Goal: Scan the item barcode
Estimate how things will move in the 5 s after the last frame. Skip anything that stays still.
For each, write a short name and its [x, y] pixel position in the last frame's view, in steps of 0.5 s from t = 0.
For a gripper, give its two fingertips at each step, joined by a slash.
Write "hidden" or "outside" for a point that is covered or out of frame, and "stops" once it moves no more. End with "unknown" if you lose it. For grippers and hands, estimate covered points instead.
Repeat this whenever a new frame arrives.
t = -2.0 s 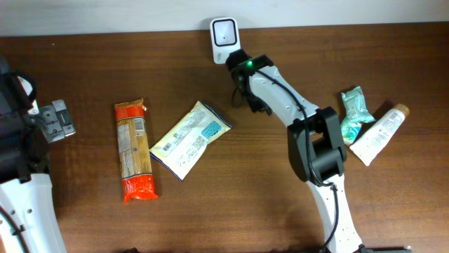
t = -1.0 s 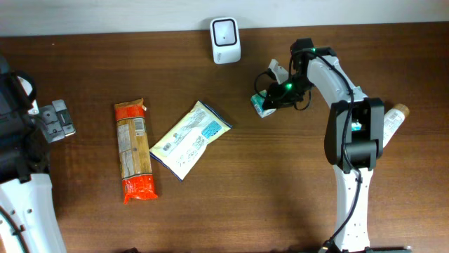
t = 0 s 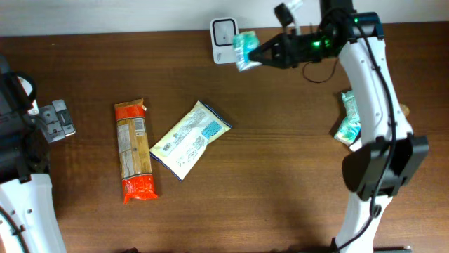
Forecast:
small teal tissue pack: [246, 51] hidden hidden hidden hidden [357, 124] stops
pale yellow flat pouch: [190, 141] [190, 141] [190, 141] [190, 141] [190, 141] [190, 141] [190, 141] [190, 141] [186, 145] [198, 119] [215, 113]
robot's right gripper: [248, 58]/[248, 58] [226, 15]/[227, 14] [236, 24]/[236, 24] [228, 33]/[228, 33] [271, 105]/[271, 105] [354, 119]/[363, 122] [266, 94]/[287, 94] [190, 112]/[215, 102] [190, 125]/[209, 123] [191, 138]/[191, 138] [232, 87]/[232, 87]

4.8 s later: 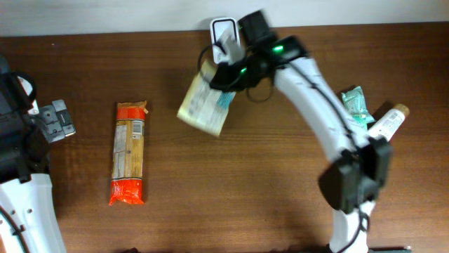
pale yellow flat pouch: [208, 98] [226, 135] [232, 144] [236, 144] [236, 140] [239, 117] [241, 87] [232, 48] [233, 21] [252, 11] [249, 7]
robot's right gripper: [211, 87]/[211, 87] [247, 119]/[257, 118] [237, 148]/[259, 136] [242, 141]/[268, 129] [241, 138]/[267, 126] [243, 139]/[243, 139] [271, 83]/[271, 83] [248, 78]/[248, 78] [245, 15]/[245, 15] [254, 6]/[254, 6] [248, 4]/[248, 4]

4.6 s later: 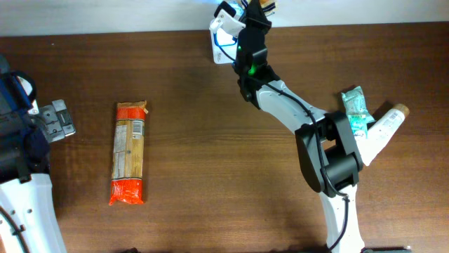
pale yellow flat pouch: [255, 7] [247, 7] [253, 6] [305, 80] [352, 120] [339, 117] stops
orange spaghetti packet: [129, 153] [129, 153] [129, 153] [129, 153] [129, 153] [129, 153] [129, 153] [129, 153] [129, 153] [135, 152] [167, 153]
robot's left gripper: [4, 131]/[55, 115] [4, 131]/[55, 115] [5, 131]/[55, 115] [4, 131]/[55, 115] [4, 131]/[55, 115] [4, 131]/[55, 115] [12, 148]/[63, 134] [46, 110]/[92, 104] [90, 135]/[90, 135] [120, 147]/[120, 147] [171, 119]/[171, 119]
robot's right gripper: [255, 2]/[255, 2] [248, 4]/[248, 4] [256, 5]/[256, 5] [360, 87]/[360, 87] [388, 99]/[402, 113] [284, 75]/[300, 77] [238, 88]/[253, 86] [229, 93]/[246, 90] [230, 95]/[246, 93] [231, 97]/[247, 94] [230, 101]/[248, 98]

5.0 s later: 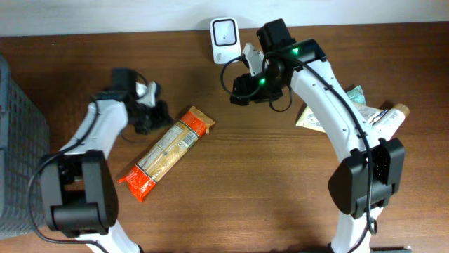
orange spaghetti packet: [167, 153] [167, 153] [169, 156] [172, 156] [191, 154] [238, 133] [236, 132] [232, 134] [218, 101] [240, 44] [258, 16]
robot's left gripper: [171, 119]/[171, 119] [99, 102]/[130, 92] stops
robot's right gripper: [230, 101]/[248, 98] [149, 149]/[173, 140] [179, 157]/[202, 150] [170, 140]/[199, 139] [198, 127]/[202, 126] [229, 132]/[248, 124] [256, 145]/[267, 144] [243, 147]/[244, 147] [237, 124]/[237, 123] [262, 74]/[262, 73] [260, 31]/[260, 31]

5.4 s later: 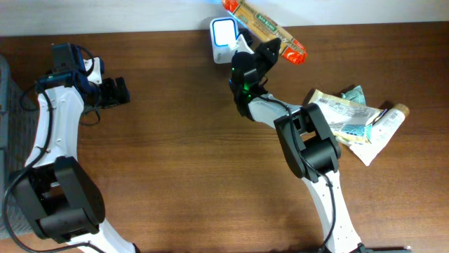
pale yellow flat pouch: [339, 117] [339, 117] [339, 117] [339, 117] [339, 117] [330, 115] [324, 113] stops
orange spaghetti packet: [265, 29] [249, 29] [270, 10] [317, 8] [319, 46] [345, 104] [374, 128] [377, 128] stops
robot's right gripper: [277, 42]/[277, 41] [263, 42]/[264, 42] [263, 20]/[263, 20] [323, 9]/[324, 9] [294, 75]/[295, 75] [374, 126]/[375, 126] [324, 105]/[354, 109] [317, 123]/[357, 112] [324, 129]/[368, 116] [308, 157]/[345, 147] [308, 157]/[346, 147]

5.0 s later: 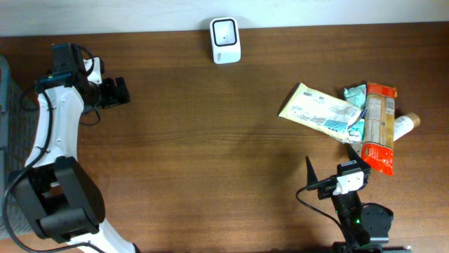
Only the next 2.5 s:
robot's left gripper: [96, 103]/[128, 93] [87, 92]/[122, 83] [95, 139]/[134, 134] [112, 162]/[150, 163] [107, 159]/[147, 160] [107, 159]/[147, 160]

